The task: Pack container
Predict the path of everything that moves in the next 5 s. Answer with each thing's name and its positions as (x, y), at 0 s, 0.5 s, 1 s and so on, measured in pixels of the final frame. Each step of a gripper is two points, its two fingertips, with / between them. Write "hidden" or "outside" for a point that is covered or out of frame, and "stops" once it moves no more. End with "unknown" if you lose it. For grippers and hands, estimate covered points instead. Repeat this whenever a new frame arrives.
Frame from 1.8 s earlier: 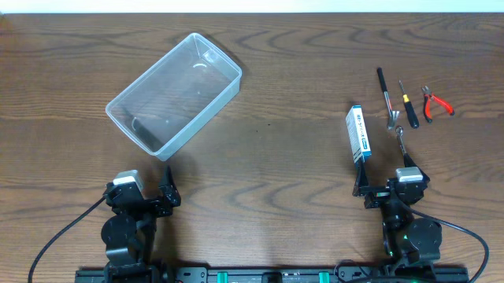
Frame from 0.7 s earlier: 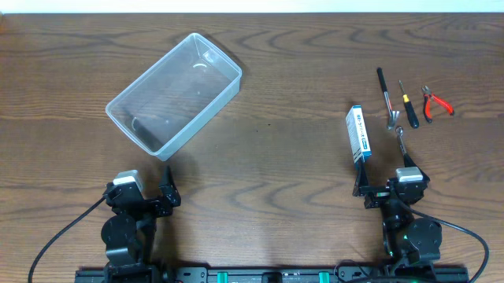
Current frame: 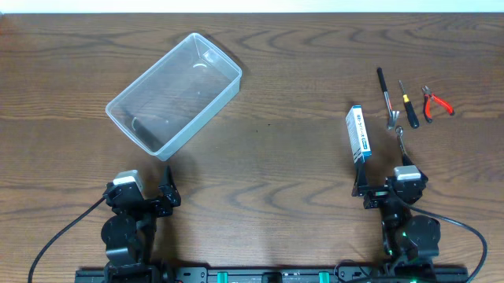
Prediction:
clear plastic container: (174, 96) (174, 96) (174, 96) (174, 96) (174, 96) (174, 96) (174, 96) (174, 96) (175, 96) (183, 101) (184, 103)
robot's left gripper: (132, 174)/(168, 168) (132, 172)/(167, 167) (103, 164)/(142, 153) (64, 106)/(112, 90) (75, 109)/(122, 95) (89, 107)/(132, 92) (97, 127)/(137, 112) (112, 115)/(149, 100) (120, 113)/(147, 97) (128, 130)/(143, 119) (138, 130)/(139, 129)
robot's right gripper: (359, 159)/(402, 155) (361, 150)/(405, 147) (365, 45)/(414, 37) outside outside (279, 17)/(318, 7) (258, 78)/(289, 60) (227, 70)/(257, 51) (220, 75)/(240, 61) (226, 85)/(244, 71) (236, 78)/(241, 74)

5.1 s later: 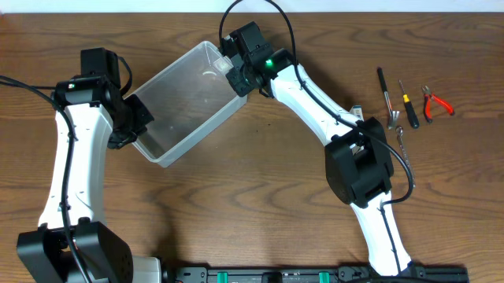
clear plastic container: (184, 103) (182, 104) (181, 93) (184, 92) (189, 90) (196, 89) (205, 89) (219, 89) (233, 91) (248, 94) (253, 96)
robot's left gripper: (139, 130)/(139, 129) (139, 130)/(139, 129) (138, 130)/(140, 129) (139, 131)/(139, 130) (133, 141)/(146, 130) (149, 132)/(162, 122) (156, 132)/(168, 123) (169, 121)/(181, 113) (185, 120)/(201, 111) (188, 121)/(204, 112) (200, 123)/(217, 115)
robot's right gripper: (237, 77)/(240, 74) (238, 76)/(238, 76) (236, 63)/(236, 63) (241, 65)/(241, 65) (248, 65)/(248, 65) (257, 62)/(257, 62) (266, 66)/(266, 66) (281, 70)/(281, 70) (299, 75)/(299, 75) (309, 83)/(313, 82) (317, 86)/(320, 85)

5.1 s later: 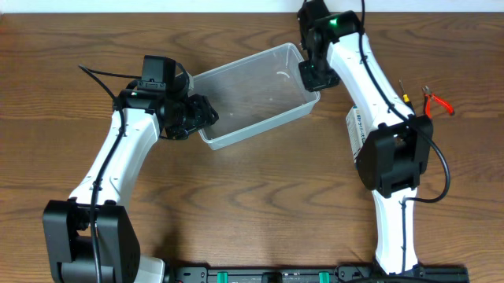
clear plastic container: (254, 96) (254, 96) (255, 95) (255, 94) (255, 94) (257, 97) (260, 100) (262, 102) stops
robot's left gripper: (200, 122)/(217, 115) (199, 122)/(217, 115) (203, 115)/(220, 108) (207, 115)/(223, 108) (209, 115)/(225, 108) (209, 115)/(225, 108) (209, 115)/(225, 108) (209, 112)/(226, 105) (209, 112)/(226, 105) (209, 111)/(226, 104) (197, 96)/(214, 89)
robot's right gripper: (321, 85)/(323, 85) (325, 83)/(333, 81) (310, 83)/(316, 81) (304, 92)/(308, 90) (308, 96)/(311, 95) (309, 104)/(310, 104) (312, 114)/(312, 114) (314, 120)/(315, 120) (306, 125)/(307, 124) (290, 102)/(302, 98) (298, 48)/(321, 40)

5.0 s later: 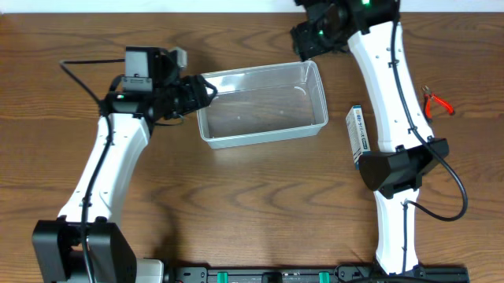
clear plastic container: (262, 105) (262, 105) (262, 105) (262, 105) (262, 105) (262, 106) (265, 113) stops
robot's left gripper: (197, 96)/(214, 89) (162, 112)/(179, 101) (161, 116)/(179, 105) (161, 119)/(179, 108) (161, 120)/(179, 108) (160, 121)/(180, 108) (160, 125)/(181, 112) (162, 128)/(183, 115) (178, 161)/(179, 161) (208, 173)/(209, 172) (219, 169)/(220, 169)
robot's right gripper: (298, 48)/(321, 40) (336, 51)/(342, 50) (326, 79)/(331, 78) (316, 85)/(327, 82) (317, 85)/(325, 83) (320, 98)/(322, 98) (323, 105)/(326, 104) (315, 104)/(337, 100) (308, 90)/(332, 85) (307, 68)/(332, 62) (308, 71)/(333, 64)

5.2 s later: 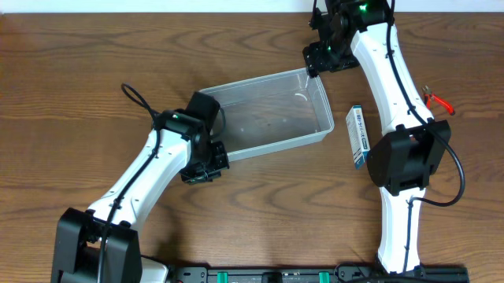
robot's left gripper: (217, 176)/(218, 175) (220, 162)/(221, 162) (215, 155)/(216, 154) (197, 153)/(210, 148) (139, 140)/(173, 119) (123, 138)/(158, 116) stops
robot's right gripper: (308, 72)/(334, 65) (309, 73)/(334, 67) (309, 74)/(334, 68) (311, 66)/(339, 59) (382, 60)/(416, 59) (385, 75)/(417, 73) (377, 95)/(406, 92) (385, 106)/(413, 104) (385, 105)/(410, 104) (378, 124)/(401, 122) (378, 125)/(399, 123)

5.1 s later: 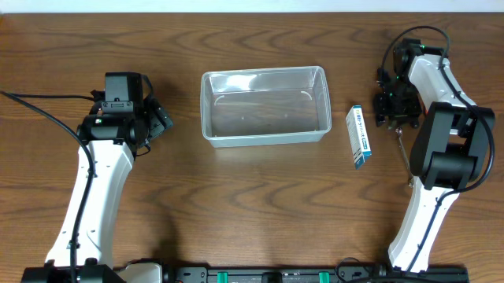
small black-handled hammer: (387, 99) (387, 99) (388, 92) (377, 47) (304, 40) (265, 83) (265, 105) (258, 109) (251, 113) (245, 117) (245, 117)
robot's right gripper: (380, 124)/(396, 123) (386, 124)/(390, 123) (387, 123)/(390, 122) (392, 62)/(395, 62) (320, 73)/(322, 71) (292, 103)/(293, 100) (290, 121)/(291, 119) (289, 121)/(290, 118) (288, 128)/(291, 115) (289, 128)/(296, 108) (348, 83)/(377, 73)

